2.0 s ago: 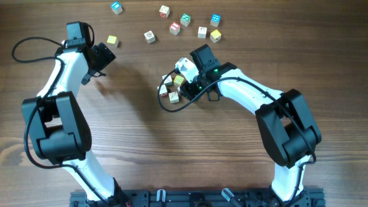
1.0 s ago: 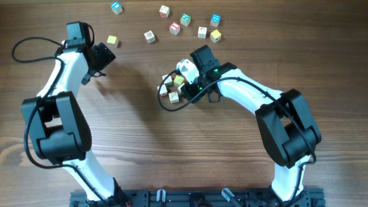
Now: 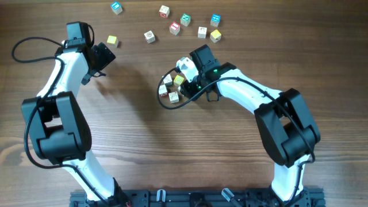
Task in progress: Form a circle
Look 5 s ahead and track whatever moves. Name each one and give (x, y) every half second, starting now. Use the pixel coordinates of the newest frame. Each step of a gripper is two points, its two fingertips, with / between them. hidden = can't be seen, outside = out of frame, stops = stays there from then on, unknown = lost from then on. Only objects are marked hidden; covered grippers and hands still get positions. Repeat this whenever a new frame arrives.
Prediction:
robot's right gripper: (182, 92)/(188, 86) (184, 93)/(189, 89) (184, 96)/(189, 91) (183, 95)/(187, 89) (183, 96)/(188, 88) (183, 78)/(188, 74) (197, 95)/(197, 95) (196, 93)/(196, 93) (193, 91)/(193, 91) (189, 96)/(189, 96) (189, 94)/(189, 94)

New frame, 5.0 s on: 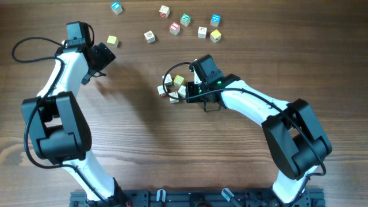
robot's left gripper: (89, 75)/(109, 59) (89, 75)/(109, 59) (88, 72)/(108, 55) (122, 87)/(123, 86) (152, 91)/(152, 91) (156, 93)/(156, 93) (153, 93)/(153, 93) (154, 92)/(154, 92) stops
robot's right gripper: (189, 94)/(189, 94) (205, 85)/(205, 85) (241, 73)/(266, 79) stops

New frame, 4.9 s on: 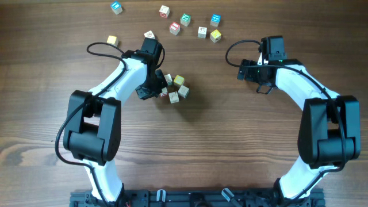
robot's left gripper: (157, 93)/(157, 93) (157, 94)/(157, 94) (157, 95)/(157, 95) (152, 96)/(152, 96) (166, 74)/(166, 74) (181, 82)/(181, 82) (182, 99)/(182, 99) (176, 104)/(176, 104) (175, 106)/(175, 106) (173, 104)/(173, 104) (170, 108)/(170, 108)

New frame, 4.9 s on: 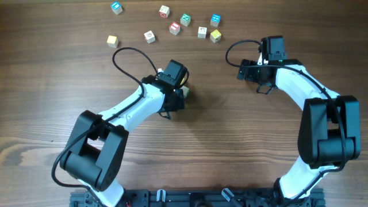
robot's left gripper: (172, 105)/(172, 105) (136, 74)/(163, 65) (135, 74)/(162, 65) (135, 76)/(162, 67) (119, 70)/(148, 73) (117, 94)/(143, 96) (117, 117)/(142, 116) (102, 110)/(131, 109) stops

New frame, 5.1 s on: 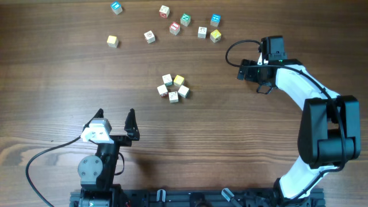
robot's right gripper: (241, 72)/(265, 78) (246, 57)/(272, 63) (251, 50)/(278, 56) (243, 78)/(270, 76) (233, 104)/(256, 98) (232, 120)/(255, 111) (235, 127)/(258, 117) (239, 119)/(266, 106) (243, 117)/(272, 102) stops

